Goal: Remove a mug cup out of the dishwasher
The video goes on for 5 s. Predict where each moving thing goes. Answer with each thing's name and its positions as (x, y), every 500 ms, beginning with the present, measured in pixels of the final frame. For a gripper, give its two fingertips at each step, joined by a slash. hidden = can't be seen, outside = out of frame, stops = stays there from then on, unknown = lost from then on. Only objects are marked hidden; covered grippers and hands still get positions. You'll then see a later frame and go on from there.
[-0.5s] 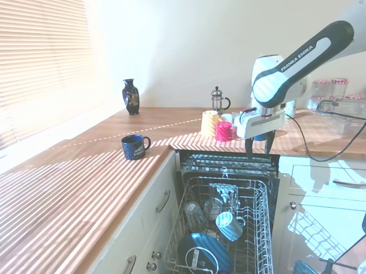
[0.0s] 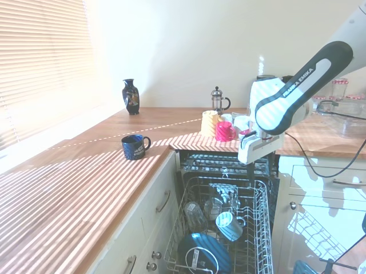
light blue mug: (230, 226) (230, 226) (230, 226) (230, 226) (230, 226) (229, 225) (226, 225) (226, 225) (218, 211) (209, 198) (202, 180)
gripper: (267, 172)/(252, 180) (252, 195)/(241, 209) (242, 211)/(236, 227) (239, 212)/(237, 228) (239, 216)/(237, 231) (239, 217)/(238, 232) (239, 225)/(239, 234) (239, 228)/(239, 231) (236, 228)/(236, 229) (221, 209)/(220, 209) (213, 181)/(212, 181)

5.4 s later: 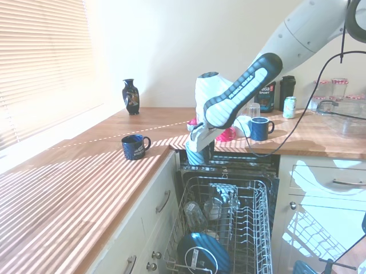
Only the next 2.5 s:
light blue mug: (198, 152) (200, 136) (206, 135) stops
gripper: (208, 161)/(208, 161) (208, 145)/(207, 145) (215, 143)/(214, 144) (214, 144)/(213, 144) (214, 142)/(214, 142) (213, 139)/(209, 141)

